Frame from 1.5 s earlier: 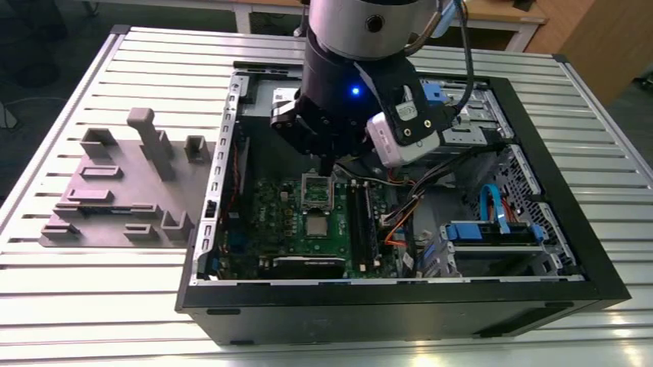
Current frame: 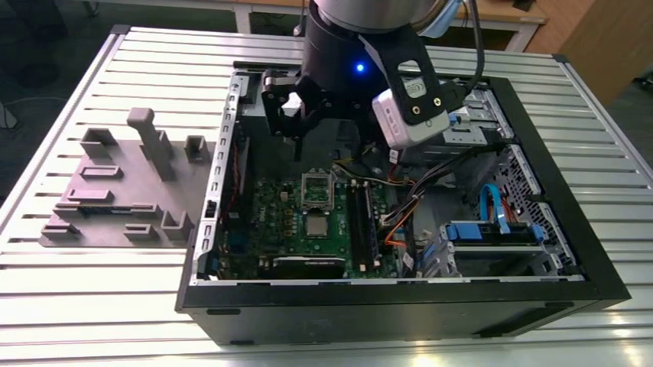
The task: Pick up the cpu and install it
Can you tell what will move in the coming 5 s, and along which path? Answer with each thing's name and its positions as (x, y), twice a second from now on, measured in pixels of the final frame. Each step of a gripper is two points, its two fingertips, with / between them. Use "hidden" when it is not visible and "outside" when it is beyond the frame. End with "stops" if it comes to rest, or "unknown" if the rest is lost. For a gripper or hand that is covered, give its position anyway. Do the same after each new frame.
gripper: (358, 158)/(297, 156) (350, 157)/(305, 156) (348, 154)/(306, 153) (348, 154)/(306, 153) (348, 156)/(306, 156) (347, 161)/(306, 160) (350, 165)/(309, 164) stops

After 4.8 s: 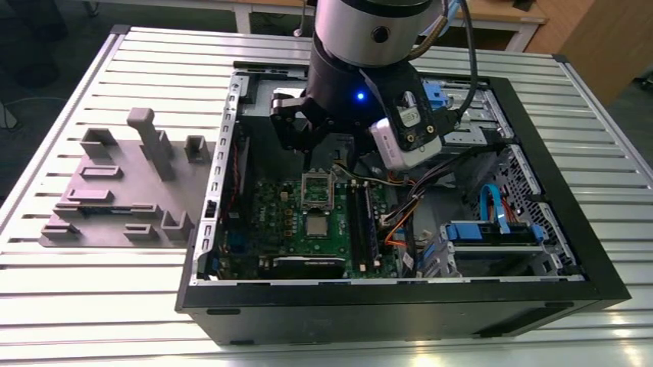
gripper: (350, 167)/(310, 166) (349, 170)/(310, 170) (351, 175)/(312, 174) (352, 179)/(314, 179) (352, 184)/(314, 184) (351, 188)/(314, 188) (350, 192)/(313, 192) (349, 196)/(313, 196) (349, 199)/(313, 200) stops

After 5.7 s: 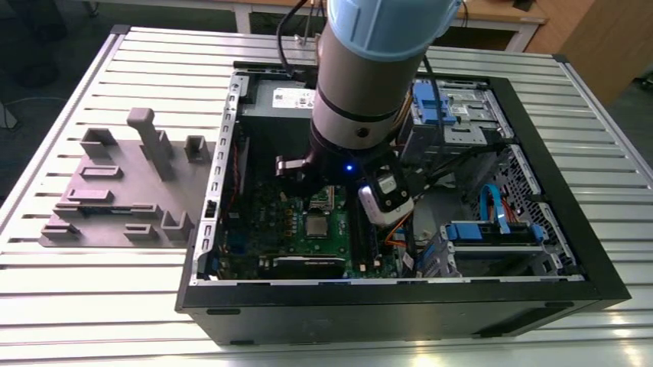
gripper: (344, 207)/(310, 207) (344, 210)/(310, 211) (343, 212)/(310, 212) (343, 214)/(309, 215) (342, 217)/(309, 218) stops

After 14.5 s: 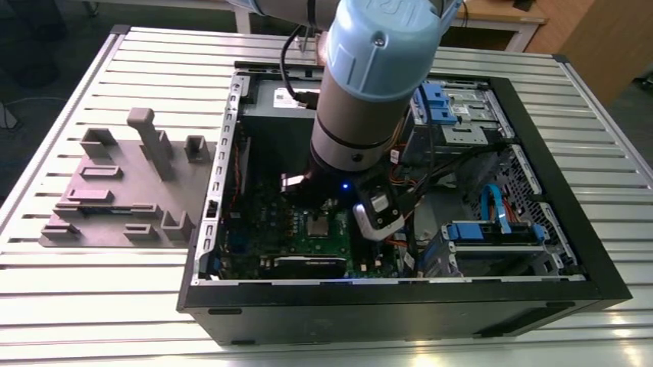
gripper: (335, 217)/(317, 217) (328, 216)/(324, 216) (326, 216)/(326, 216) (326, 216)/(326, 216) (326, 216)/(326, 216) (326, 215)/(326, 215) (326, 211)/(326, 211) (326, 207)/(326, 207) (327, 201)/(326, 201) stops

